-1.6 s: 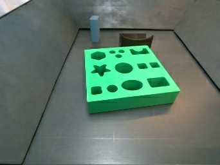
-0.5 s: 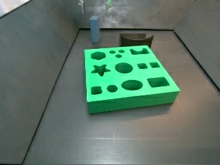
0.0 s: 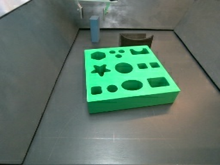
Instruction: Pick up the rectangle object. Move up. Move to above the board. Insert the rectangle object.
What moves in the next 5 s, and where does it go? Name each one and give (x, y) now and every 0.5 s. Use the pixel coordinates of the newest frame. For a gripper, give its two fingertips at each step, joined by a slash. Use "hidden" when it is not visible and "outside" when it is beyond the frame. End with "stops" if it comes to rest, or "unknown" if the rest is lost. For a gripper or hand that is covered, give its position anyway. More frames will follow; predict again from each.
blue rectangular block: (95, 29) (93, 29) (91, 29) (90, 29) (90, 26) (90, 17) (89, 7) (88, 0) hidden hidden hidden
gripper: (104, 20)/(84, 19) (102, 26)/(84, 24) (97, 27)/(89, 26) (96, 27)/(87, 26) (96, 25)/(88, 25) (96, 14)/(87, 14) outside outside outside outside outside

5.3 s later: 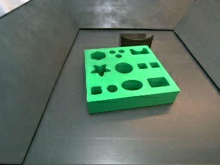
blue rectangular block: hidden hidden hidden (107, 0) (107, 0) (109, 0) (119, 1) (133, 18) (146, 42) (157, 60) (164, 65)
gripper: outside outside outside outside outside outside outside (140, 20)/(134, 14) (153, 45)/(147, 38) (162, 65)/(156, 57) (173, 67)/(165, 59)

